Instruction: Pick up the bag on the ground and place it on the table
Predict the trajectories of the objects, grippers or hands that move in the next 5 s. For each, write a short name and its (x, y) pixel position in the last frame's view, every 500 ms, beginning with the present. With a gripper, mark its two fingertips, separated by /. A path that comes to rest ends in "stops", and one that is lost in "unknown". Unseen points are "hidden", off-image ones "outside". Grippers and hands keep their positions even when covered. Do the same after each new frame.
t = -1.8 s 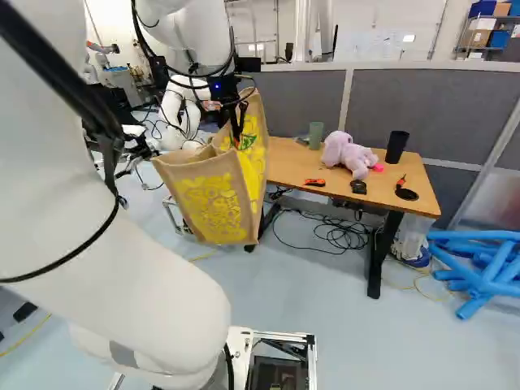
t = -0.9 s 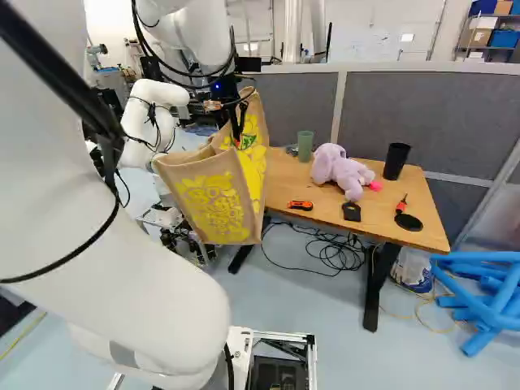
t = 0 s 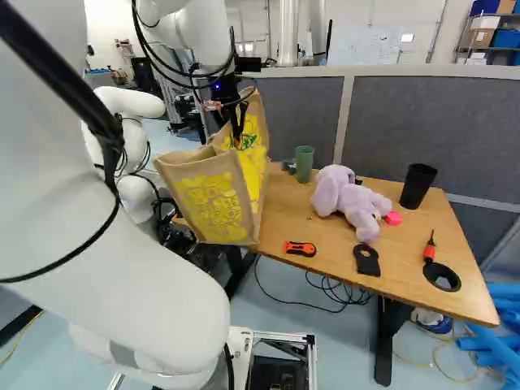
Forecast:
brown paper bag with yellow print: (219, 175) (219, 175) (219, 175) (221, 177) (223, 184) (225, 188) (225, 188) (225, 188) (225, 188) (230, 180) (237, 171)
black gripper with orange fingertips: (236, 148)/(238, 148) (236, 148)/(238, 148) (236, 148)/(239, 148) (238, 147)/(241, 147) (228, 143)/(249, 143) (216, 139)/(257, 141) (214, 137)/(256, 138) (208, 132)/(253, 133) (205, 129)/(251, 131) stops

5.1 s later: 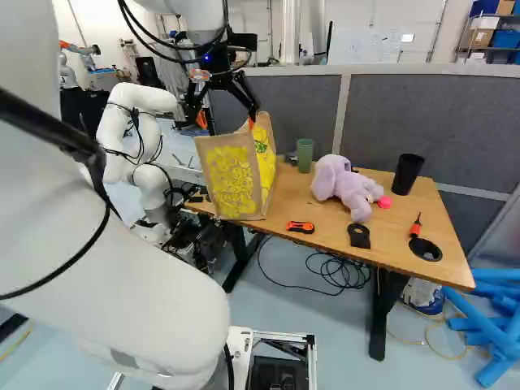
brown paper bag with yellow print: (238, 169) (243, 161) (249, 152) (253, 146) stops
black gripper with orange fingertips: (205, 129)/(250, 131) (205, 129)/(250, 131) (205, 129)/(250, 131) (205, 129)/(250, 131) (205, 129)/(250, 131) (205, 130)/(251, 132) (208, 134)/(252, 136) (212, 139)/(255, 141) (217, 146)/(258, 148) (222, 156)/(261, 157) (226, 165)/(264, 166)

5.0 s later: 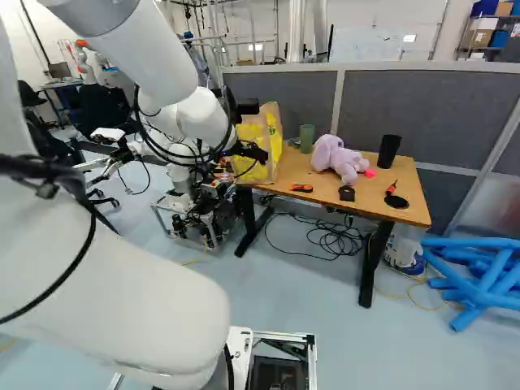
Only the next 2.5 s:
black gripper with orange fingertips: (226, 165)/(264, 166) (228, 174)/(264, 175) (229, 182)/(264, 183) (229, 188)/(263, 189) (229, 192)/(262, 193) (228, 196)/(262, 197)

